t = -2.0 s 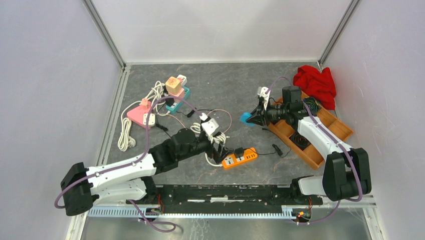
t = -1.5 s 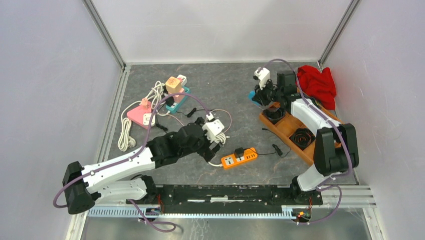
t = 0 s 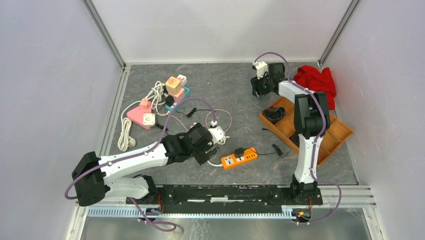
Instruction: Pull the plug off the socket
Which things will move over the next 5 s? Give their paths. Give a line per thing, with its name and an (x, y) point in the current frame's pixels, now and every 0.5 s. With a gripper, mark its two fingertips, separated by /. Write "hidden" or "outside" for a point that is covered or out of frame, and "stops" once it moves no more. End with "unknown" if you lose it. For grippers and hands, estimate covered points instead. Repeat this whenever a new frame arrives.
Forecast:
robot's left gripper: (194, 138)/(206, 154) (194, 138)/(206, 154) (194, 138)/(206, 154) (193, 136)/(205, 152) (192, 135)/(204, 150) (190, 133)/(203, 148) (194, 125)/(210, 140) (205, 147)/(216, 162) (212, 152)/(220, 168) (222, 154)/(227, 172) (226, 154)/(231, 172)
robot's right gripper: (254, 93)/(261, 89) (256, 91)/(266, 86) (251, 94)/(260, 86) (251, 101)/(257, 90) (251, 116)/(253, 99) (251, 142)/(247, 121) (247, 159)/(240, 139) (242, 157)/(235, 139) (240, 159)/(233, 143) (240, 160)/(234, 146) (240, 160)/(234, 147)

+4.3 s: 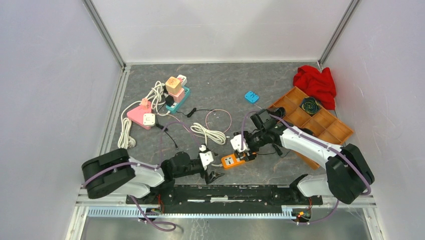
black plug with thin cable: (239, 152) (239, 152) (239, 152) (240, 154) (240, 154) (243, 145) (246, 135) (249, 124) (250, 87) (254, 66) (260, 73)
robot's left gripper: (219, 155)/(225, 173) (224, 154)/(230, 172) (227, 154)/(233, 171) (229, 154)/(234, 168) (230, 156)/(234, 166) (232, 156)/(236, 167) (230, 153)/(237, 169) (238, 132)/(248, 150) (215, 123)/(228, 141) (202, 121)/(215, 137) (200, 120)/(214, 136)
robot's right gripper: (240, 160)/(233, 145) (240, 160)/(234, 147) (240, 160)/(235, 149) (238, 158)/(236, 153) (238, 157)/(236, 152) (238, 155)/(235, 150) (245, 141)/(244, 135) (246, 121)/(245, 115) (242, 68)/(245, 63) (253, 66)/(258, 63) (268, 70)/(273, 68)

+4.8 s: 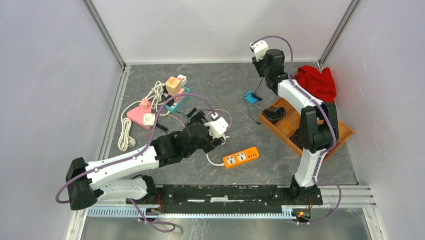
black plug with thin cable: (258, 68) (263, 79) (267, 89) stops
orange power strip: (241, 158) (241, 158) (241, 158) (241, 158) (241, 158) (241, 158) (241, 158) (241, 158) (242, 159) (241, 159) (239, 147)
robot's left gripper: (201, 120)/(214, 137) (200, 120)/(213, 136) (199, 121)/(212, 137) (198, 120)/(211, 136) (199, 120)/(211, 137) (195, 120)/(208, 136) (190, 117)/(204, 132) (186, 114)/(200, 129) (185, 113)/(200, 127) (185, 113)/(200, 127) (181, 111)/(197, 124)
robot's right gripper: (261, 66)/(265, 64) (270, 80)/(275, 78) (266, 93)/(272, 90) (260, 91)/(273, 84) (252, 112)/(261, 96) (251, 137)/(253, 116) (246, 156)/(241, 136) (241, 165)/(233, 148) (240, 169)/(232, 155) (238, 166)/(234, 156) (236, 157)/(232, 147)

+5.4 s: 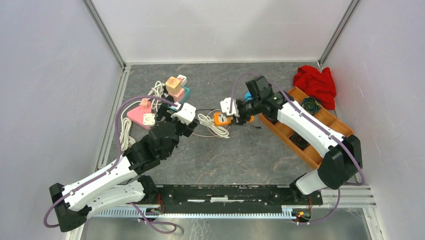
orange power strip: (234, 119) (236, 78) (247, 61) (250, 68) (257, 72) (264, 76) (270, 81) (274, 83) stops
robot's left gripper: (169, 105)/(189, 115) (171, 106)/(191, 116) (171, 105)/(191, 116) (173, 106)/(192, 117) (175, 106)/(194, 118) (177, 107)/(196, 119) (178, 107)/(196, 119) (178, 107)/(196, 120) (177, 108)/(195, 119) (174, 106)/(193, 117) (167, 100)/(187, 106)
robot's right gripper: (228, 124)/(226, 113) (227, 86)/(228, 73) (239, 61)/(245, 50) (245, 68)/(249, 59) (256, 72)/(261, 64) (256, 77)/(260, 70) (255, 82)/(263, 70) (255, 72)/(265, 58) (251, 106)/(258, 90) (249, 128)/(255, 111) (250, 131)/(254, 113)

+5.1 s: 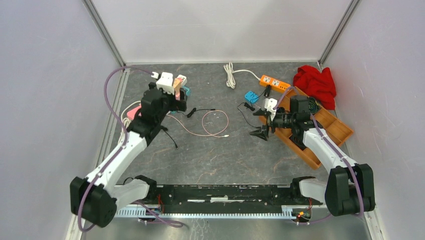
teal power strip with plugs: (177, 99) (177, 99) (177, 99) (177, 99) (177, 99) (178, 99) (180, 98) (194, 94) (203, 89) (211, 91) (214, 109)
tan cube adapter: (173, 85) (173, 85) (173, 85) (173, 85) (173, 85) (173, 85) (175, 85) (189, 82) (198, 78) (203, 82) (206, 101)
pink triangular power strip: (141, 115) (141, 115) (141, 115) (141, 115) (141, 115) (141, 115) (141, 115) (146, 116) (149, 117) (151, 119) (152, 121)
robot's left gripper: (167, 92)/(186, 96) (166, 74)/(184, 74) (169, 78)/(184, 84) (171, 80)/(183, 86) (170, 81)/(182, 86) (170, 82)/(181, 87) (172, 81)/(182, 85) (184, 77)/(194, 81) (195, 74)/(205, 79) (198, 73)/(209, 77) (198, 96)/(207, 100)
robot's right gripper: (250, 132)/(253, 115) (249, 136)/(252, 118) (248, 138)/(250, 120) (248, 139)/(250, 121) (248, 139)/(249, 121) (248, 140)/(249, 122) (248, 139)/(249, 122) (248, 139)/(249, 121) (248, 140)/(249, 122) (248, 140)/(249, 122) (245, 139)/(245, 121)

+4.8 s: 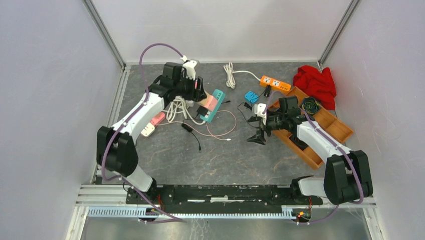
teal power strip with plugs: (212, 105) (218, 116) (223, 123) (224, 128) stops
tan cube adapter: (204, 97) (210, 107) (213, 115) (215, 118) stops
robot's left gripper: (197, 93)/(207, 97) (205, 104)/(214, 107) (207, 110)/(216, 112) (211, 113)/(220, 116) (211, 114)/(220, 116) (211, 114)/(220, 116) (211, 113)/(220, 116) (210, 115)/(219, 117) (209, 116)/(218, 117) stops
robot's right gripper: (247, 140)/(247, 122) (239, 147)/(242, 128) (224, 133)/(231, 114) (220, 130)/(230, 113) (220, 130)/(230, 114) (218, 126)/(225, 115) stops

